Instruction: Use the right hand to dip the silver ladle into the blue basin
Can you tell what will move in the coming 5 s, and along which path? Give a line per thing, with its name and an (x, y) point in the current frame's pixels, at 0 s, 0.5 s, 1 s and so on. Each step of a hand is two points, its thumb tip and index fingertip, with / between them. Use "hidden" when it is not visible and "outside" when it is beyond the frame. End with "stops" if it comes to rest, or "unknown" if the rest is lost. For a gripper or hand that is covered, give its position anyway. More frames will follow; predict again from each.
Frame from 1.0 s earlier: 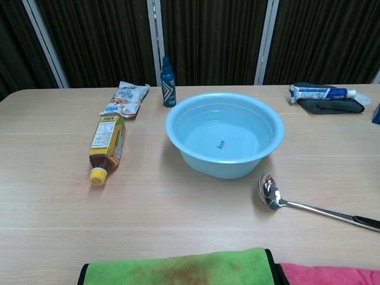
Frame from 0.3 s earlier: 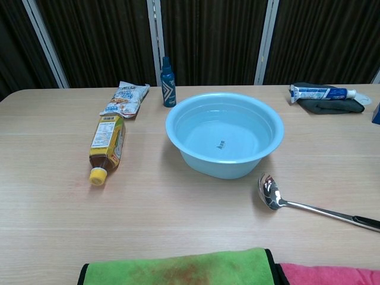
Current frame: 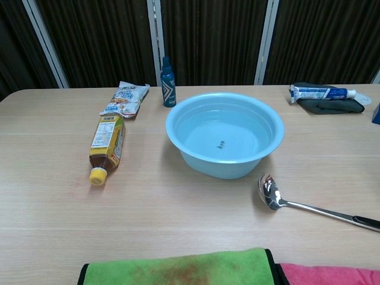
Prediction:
silver ladle: (318, 209) (318, 209) (318, 209) (318, 209) (318, 209) (318, 209) (318, 209) (321, 217) (319, 221) (327, 214) (334, 200)
right robot hand: outside outside outside (379, 216)/(356, 184) (364, 220)/(346, 194) (352, 226)/(334, 201) (345, 224)/(334, 209) (340, 222)/(334, 214) (342, 219)/(339, 212) (358, 206)/(356, 199) (374, 187)/(373, 181)

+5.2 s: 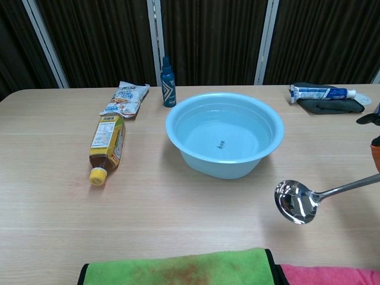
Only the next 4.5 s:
silver ladle: (336, 192) (335, 162) (314, 132) (273, 120) (250, 108) (243, 106) (247, 119) (244, 132) (246, 130) (255, 108)
right robot hand: (379, 178)/(379, 172) (379, 138)/(378, 133) (361, 114)/(356, 107) (304, 105)/(301, 98) (274, 96)/(270, 89) (264, 94)/(262, 88) (265, 110)/(263, 104) (265, 126)/(262, 120) (267, 120)/(264, 115) (274, 100)/(271, 94)

